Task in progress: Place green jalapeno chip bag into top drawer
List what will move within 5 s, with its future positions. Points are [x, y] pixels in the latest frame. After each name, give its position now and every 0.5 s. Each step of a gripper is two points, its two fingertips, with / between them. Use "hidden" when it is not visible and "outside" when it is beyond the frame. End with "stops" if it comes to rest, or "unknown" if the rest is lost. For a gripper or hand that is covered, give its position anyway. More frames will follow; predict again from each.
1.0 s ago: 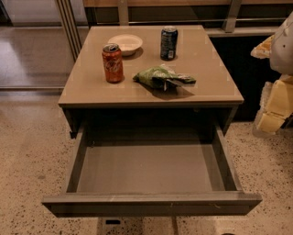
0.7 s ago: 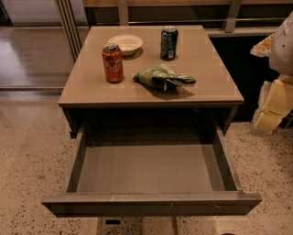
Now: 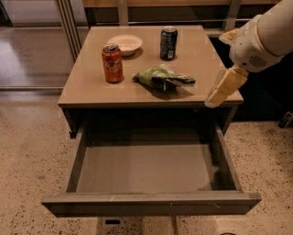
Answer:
green jalapeno chip bag: [162, 78] [162, 78] [162, 78] [162, 78] [162, 78] [162, 78] [161, 79] [160, 80] [158, 84] [160, 85] [162, 88]
robot gripper: [209, 105]/[220, 38] [198, 99]/[212, 34] [188, 94]/[204, 31] [177, 100]/[194, 41] [170, 105]/[185, 51] [170, 97]/[180, 60] [170, 89]/[175, 69] [170, 85]/[172, 75] [171, 86]/[171, 77] [179, 83]/[178, 72] [184, 83]/[182, 71]

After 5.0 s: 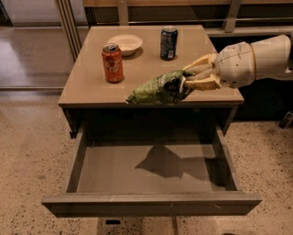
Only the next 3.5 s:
green jalapeno chip bag: [162, 88] [158, 104] [160, 128] [162, 145] [165, 154] [162, 153] stops
robot gripper: [184, 83]/[182, 71] [179, 99]/[177, 87] [179, 121]/[175, 111] [177, 138]/[173, 130] [175, 149]/[172, 141] [175, 154]/[172, 146] [175, 156]/[173, 148] [176, 162]/[172, 144]

